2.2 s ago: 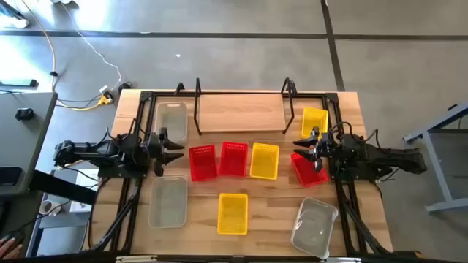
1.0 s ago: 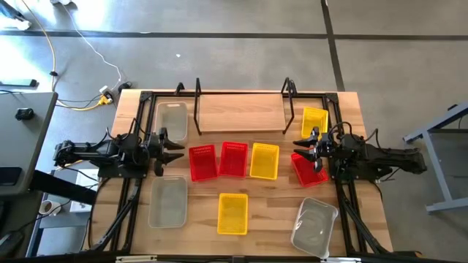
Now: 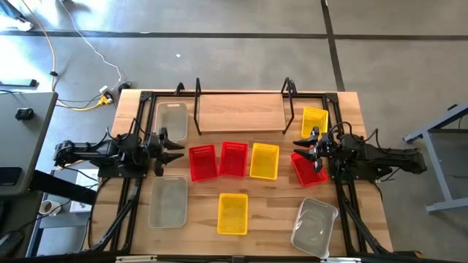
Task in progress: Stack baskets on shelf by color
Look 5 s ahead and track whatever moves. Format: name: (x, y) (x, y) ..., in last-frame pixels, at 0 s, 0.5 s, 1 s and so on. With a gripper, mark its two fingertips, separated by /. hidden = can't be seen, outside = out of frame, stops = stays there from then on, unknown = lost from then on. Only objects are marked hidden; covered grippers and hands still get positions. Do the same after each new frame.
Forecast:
robot's right gripper: (293, 150)/(293, 144) (293, 150)/(293, 144) (293, 150)/(293, 144) (296, 137)/(296, 134) (305, 127)/(304, 123) (285, 141)/(286, 137) (270, 166)/(270, 159) (264, 177)/(265, 171) (264, 184)/(265, 177) (265, 182)/(265, 182) (262, 182)/(262, 182)

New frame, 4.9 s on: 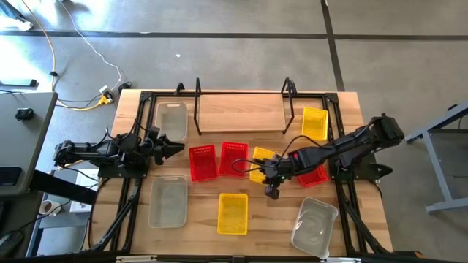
yellow plastic basket: (264, 166) (258, 156) (259, 123) (267, 109) stops
robot's right gripper: (262, 182)/(262, 182) (257, 170)/(257, 170) (259, 141)/(259, 141) (268, 126)/(268, 126) stops

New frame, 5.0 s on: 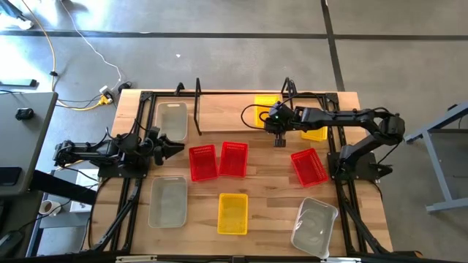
robot's left gripper: (184, 146)/(184, 148) (184, 146)/(184, 148) (184, 146)/(184, 148) (184, 146)/(184, 149) (180, 144)/(179, 148) (189, 148)/(189, 153) (196, 164)/(196, 170) (200, 172)/(201, 178) (202, 176)/(203, 182) (201, 178)/(202, 181) (201, 181)/(201, 181)
robot's right gripper: (268, 127)/(268, 127) (269, 128)/(269, 124) (269, 128)/(270, 125) (266, 123)/(267, 119) (260, 128)/(261, 124) (258, 134)/(260, 131) stops

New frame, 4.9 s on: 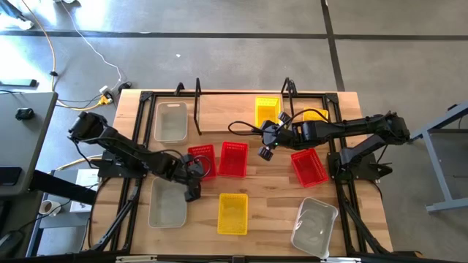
red plastic basket: (202, 163) (200, 164) (204, 158) (208, 135) (211, 123) (213, 114) (215, 109) (215, 110) stops
robot's left gripper: (201, 181)/(201, 181) (199, 178)/(199, 178) (198, 174)/(198, 174) (204, 153)/(204, 153) (209, 132)/(209, 132) (212, 128)/(212, 128) (213, 124)/(213, 124) (212, 128)/(212, 128) (211, 129)/(211, 129) (211, 126)/(211, 129) (209, 123)/(209, 127)

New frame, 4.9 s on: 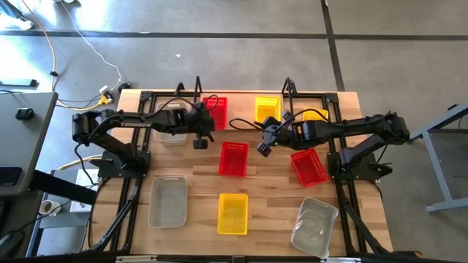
translucent gray basket: (314, 227) (314, 227) (314, 227) (314, 227) (314, 227) (314, 227) (314, 227) (314, 227) (315, 225) (308, 226) (291, 229)
robot's left gripper: (210, 124)/(210, 128) (209, 121)/(209, 125) (211, 124)/(212, 129) (210, 134)/(211, 139) (206, 151)/(206, 156) (206, 153)/(206, 158) (202, 155)/(203, 159) stops
robot's right gripper: (262, 131)/(264, 128) (261, 133)/(263, 130) (261, 133)/(263, 130) (257, 154)/(259, 151) (266, 194)/(267, 191) (291, 226)/(292, 223) (306, 244)/(308, 236) (308, 258)/(310, 249) (306, 253)/(308, 245) (306, 255)/(306, 255) (289, 255)/(289, 255)

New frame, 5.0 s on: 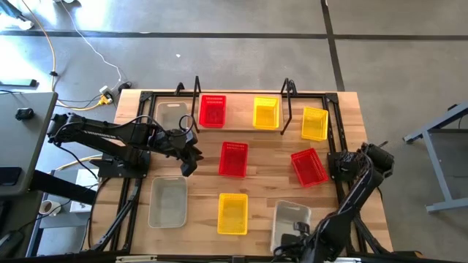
translucent gray basket: (291, 229) (269, 197) (246, 165) (240, 125) (239, 99) (240, 89) (239, 95) (240, 98) (242, 100) stops
robot's left gripper: (202, 154)/(203, 157) (202, 154)/(203, 158) (202, 150)/(203, 155) (202, 149)/(203, 154) (202, 144)/(203, 149) (201, 140)/(203, 145) (201, 139)/(203, 144) stops
robot's right gripper: (289, 255)/(289, 255) (264, 232)/(264, 232) (242, 190)/(242, 190) (236, 151)/(236, 151) (240, 121)/(240, 121) (239, 115)/(239, 115) (239, 125)/(239, 125) (238, 121)/(238, 121) (240, 124)/(240, 124) (244, 125)/(244, 125) (242, 122)/(242, 122)

